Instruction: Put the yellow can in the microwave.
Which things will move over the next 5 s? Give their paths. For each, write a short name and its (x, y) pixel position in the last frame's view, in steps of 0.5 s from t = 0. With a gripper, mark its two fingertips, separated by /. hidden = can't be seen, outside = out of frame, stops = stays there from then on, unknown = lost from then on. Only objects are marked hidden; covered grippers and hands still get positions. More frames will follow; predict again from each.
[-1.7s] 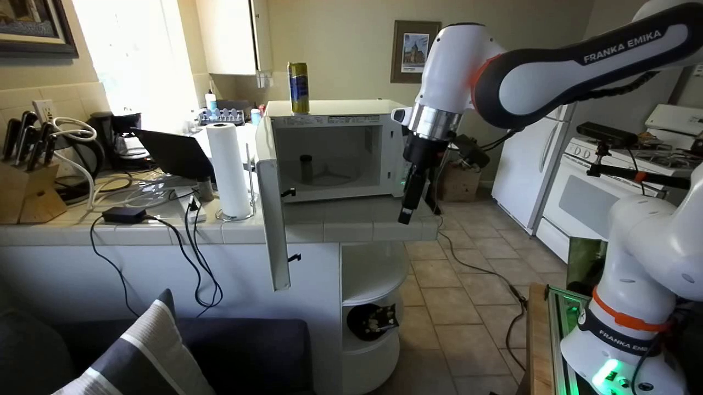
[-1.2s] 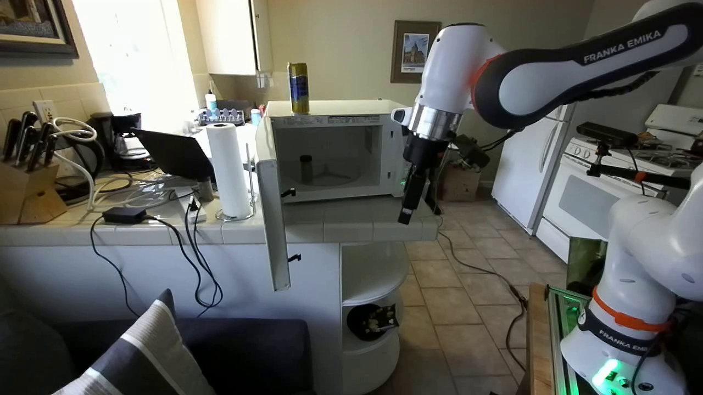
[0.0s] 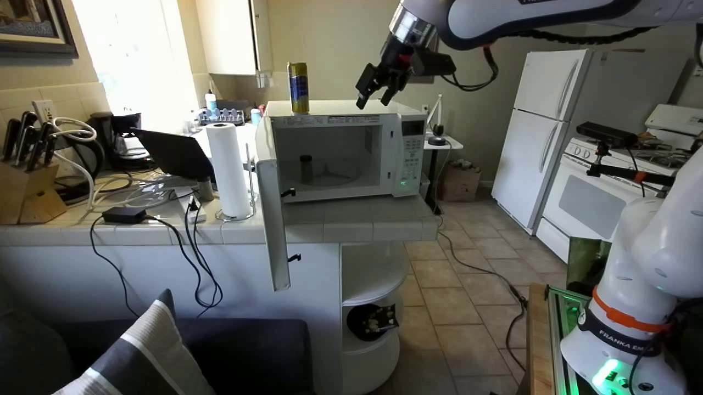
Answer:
gripper: (383, 103)/(360, 107) (357, 81)/(328, 82) (347, 71)/(317, 71) (348, 70)/(318, 69) (338, 82)/(308, 78) (325, 83)/(296, 78) (316, 82)/(287, 78) (310, 81)/(285, 80) (313, 81)/(294, 80) (326, 81)/(307, 80) (321, 89)/(301, 86)

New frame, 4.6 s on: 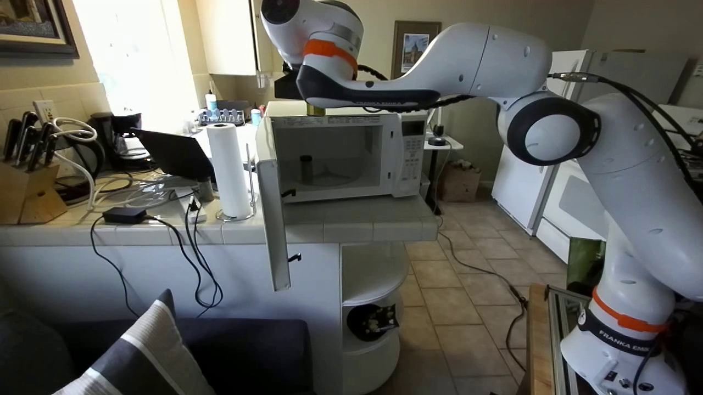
yellow can: (314, 87) (304, 95) (313, 111) (332, 123) (354, 135) (364, 142) (367, 145) (360, 156) (351, 161) (344, 160) (340, 159)
gripper: (327, 82)/(308, 80) (319, 93)/(299, 90) (323, 111)/(303, 110) (340, 118)/(321, 118) (359, 131)/(341, 132) (370, 140)/(352, 142) (370, 141)/(352, 143) (364, 150)/(347, 152) (357, 154)/(340, 154) (353, 150)/(337, 150) (354, 149)/(338, 147)

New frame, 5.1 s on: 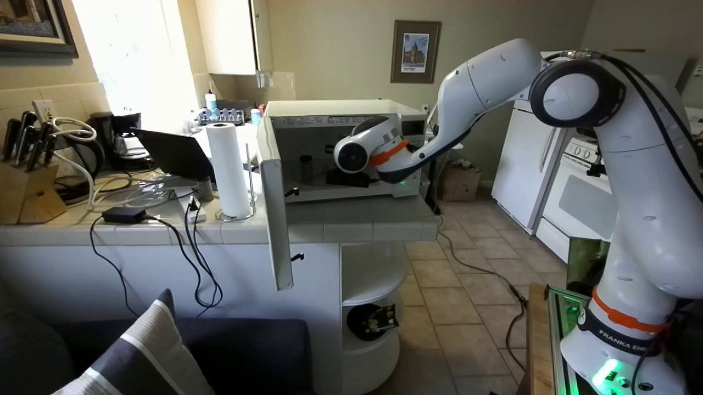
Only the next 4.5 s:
gripper: (353, 150)/(337, 148) (344, 151)/(329, 149) (341, 155)/(325, 153) (339, 156)/(324, 154) (342, 153)/(319, 150) (342, 156)/(318, 156) (344, 161)/(318, 165) (363, 155)/(338, 163) (379, 133)/(354, 139) (391, 112)/(365, 114)

